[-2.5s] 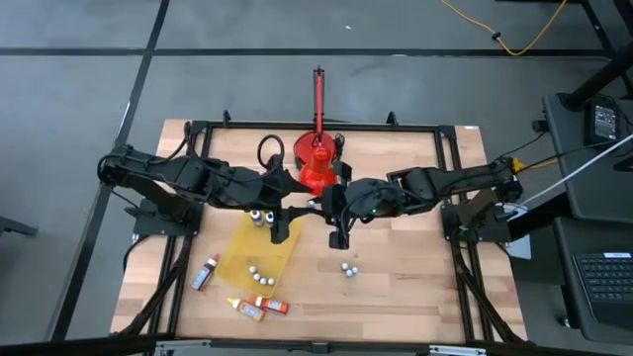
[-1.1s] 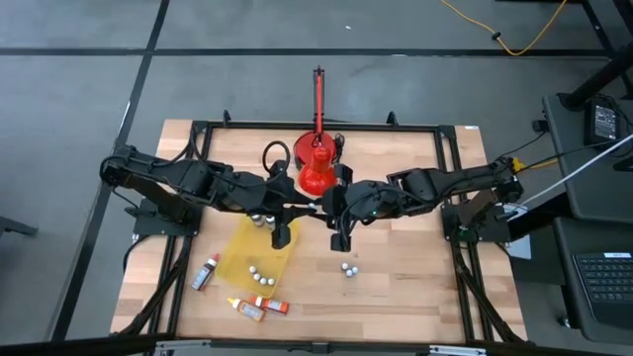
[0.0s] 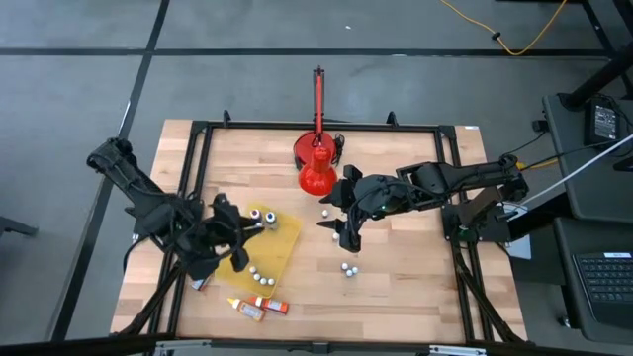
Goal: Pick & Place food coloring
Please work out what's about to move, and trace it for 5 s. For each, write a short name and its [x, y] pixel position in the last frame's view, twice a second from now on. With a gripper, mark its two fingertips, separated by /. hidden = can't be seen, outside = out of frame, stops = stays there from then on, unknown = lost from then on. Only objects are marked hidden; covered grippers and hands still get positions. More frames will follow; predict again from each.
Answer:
small white-capped food coloring bottle: [259, 225] [246, 243] [237, 259] [242, 266] [244, 268] stops
robot's left gripper: [262, 223]/[264, 227] [248, 241]/[250, 245] [241, 256]/[242, 260] [246, 264]/[247, 268] [247, 266]/[248, 270] [246, 266]/[249, 271] [245, 266]/[247, 271] [245, 249]/[249, 259] [250, 230]/[253, 244] [265, 210]/[267, 224] [270, 203]/[272, 217]
robot's right gripper: [318, 225]/[320, 204] [319, 227]/[320, 205] [325, 227]/[326, 206] [326, 227]/[327, 206] [327, 228]/[329, 208] [327, 229]/[329, 208] [328, 229]/[329, 209] [332, 226]/[336, 206] [367, 224]/[373, 207] [370, 262]/[370, 246] [373, 269]/[369, 253]

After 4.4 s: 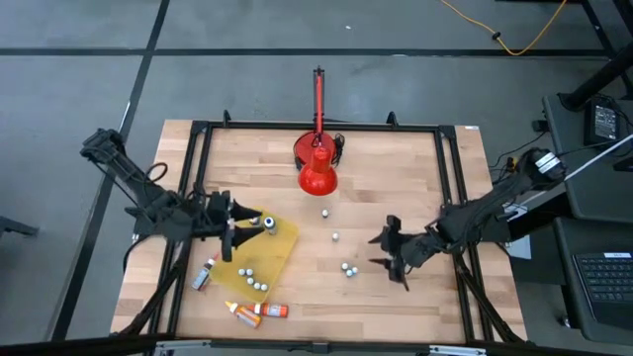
small white-capped food coloring bottle: [355, 270] [355, 270] [355, 270] [355, 270] [355, 269] [357, 268] [332, 243] [306, 214] [296, 217] [291, 220] [291, 220]
robot's left gripper: [263, 215]/[265, 229] [269, 203]/[271, 217] [270, 203]/[272, 217] [271, 207]/[271, 222] [271, 211]/[271, 226] [276, 211]/[277, 228] [288, 213]/[290, 232] [297, 205]/[300, 225] [296, 208]/[299, 227] [296, 215]/[298, 225] [297, 218]/[297, 223]
robot's right gripper: [369, 259]/[369, 242] [374, 267]/[370, 250] [362, 277]/[357, 261] [354, 280]/[351, 266] [353, 276]/[352, 270] [356, 274]/[355, 269] [331, 243]/[331, 237] [302, 220]/[302, 214] [288, 225]/[288, 219] stops

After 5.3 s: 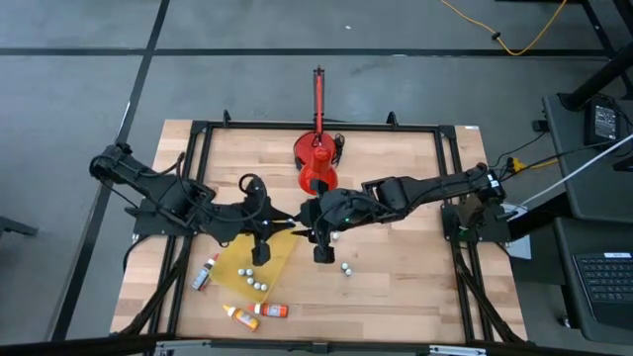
small white-capped food coloring bottle: [290, 221] [273, 237] [261, 254] [265, 273] stops
robot's left gripper: [294, 219]/[294, 223] [276, 231]/[277, 235] [264, 251]/[266, 255] [268, 271]/[269, 274] [267, 271]/[269, 273] [266, 269]/[268, 272] [265, 269]/[268, 275] [267, 262]/[270, 270] [272, 234]/[276, 248] [272, 217]/[275, 232] [275, 211]/[278, 224]
robot's right gripper: [292, 234]/[292, 223] [304, 256]/[302, 238] [306, 260]/[303, 242] [309, 259]/[306, 242] [310, 263]/[307, 246] [310, 264]/[307, 246] [313, 263]/[310, 246] [315, 260]/[313, 243] [335, 253]/[336, 237] [360, 278]/[366, 264] [354, 282]/[362, 270]

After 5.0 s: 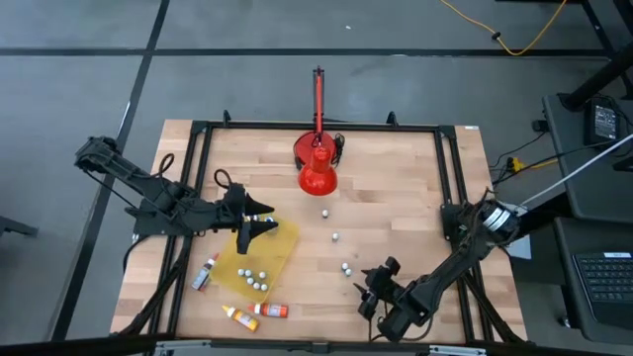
small white-capped food coloring bottle: [348, 272] [348, 272] [348, 272] [349, 271] [347, 284] [330, 289] hidden hidden hidden hidden hidden
robot's left gripper: [275, 211]/[278, 224] [277, 207]/[280, 220] [277, 212]/[279, 226] [277, 213]/[279, 227] [277, 221]/[277, 236] [274, 218]/[272, 235] [272, 213]/[272, 231] [276, 220]/[275, 239] [275, 219]/[276, 237] [273, 220]/[274, 238] [272, 225]/[273, 240]
robot's right gripper: [354, 282]/[362, 270] [346, 284]/[354, 272] [344, 275]/[351, 266] [345, 272]/[350, 266] [345, 283]/[348, 279] [333, 292]/[335, 287] [304, 271]/[305, 266] [282, 245]/[283, 240] [276, 240]/[276, 234] stops

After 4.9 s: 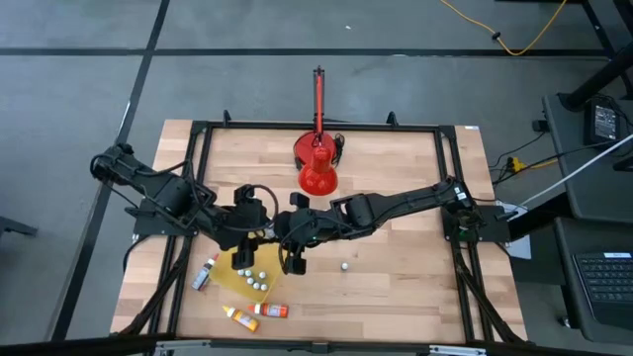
small white-capped food coloring bottle: hidden hidden hidden [267, 232] [250, 242] [249, 252] [254, 262] [256, 269] stops
robot's left gripper: [272, 223]/[273, 241] [273, 228]/[274, 236] [274, 230]/[275, 235] [270, 230]/[270, 235] [250, 238]/[251, 242] [249, 250]/[250, 254] [256, 259]/[257, 262] [257, 268]/[259, 272] [256, 267]/[259, 274] [255, 256]/[260, 267] [256, 247]/[260, 258]
robot's right gripper: [271, 239]/[271, 233] [271, 238]/[272, 233] [271, 239]/[272, 232] [283, 249]/[285, 232] [287, 258]/[288, 241] [287, 259]/[288, 242] [287, 259]/[288, 242] [287, 259]/[288, 242] [286, 259]/[287, 242] [297, 253]/[300, 236] [343, 254]/[351, 239]

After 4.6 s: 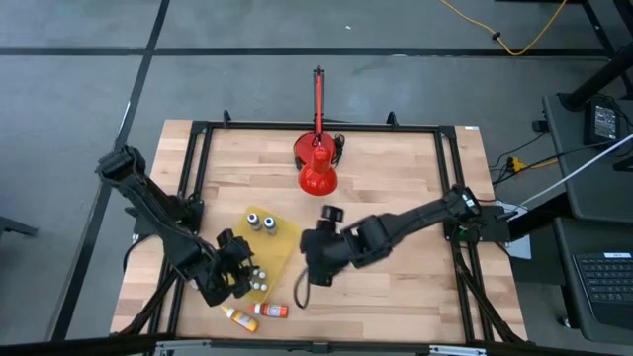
small white-capped food coloring bottle: [344, 266] [344, 266] [344, 266] [344, 266] [344, 266] [341, 270] [324, 267] [298, 238] [287, 217] stops
robot's left gripper: [255, 255]/[259, 266] [257, 246]/[260, 257] [258, 240]/[260, 252] [260, 242]/[262, 253] [260, 240]/[263, 252] [261, 241]/[263, 252] [272, 244]/[272, 257] [268, 221]/[267, 235] [275, 211]/[274, 225] [290, 206]/[290, 219] [292, 206]/[292, 218]
robot's right gripper: [305, 252]/[309, 235] [348, 260]/[356, 246] [359, 280]/[368, 269] [353, 273]/[361, 262] [340, 270]/[346, 258] [341, 270]/[343, 265] [325, 280]/[326, 276] [296, 246]/[297, 241] [284, 221]/[285, 216] stops

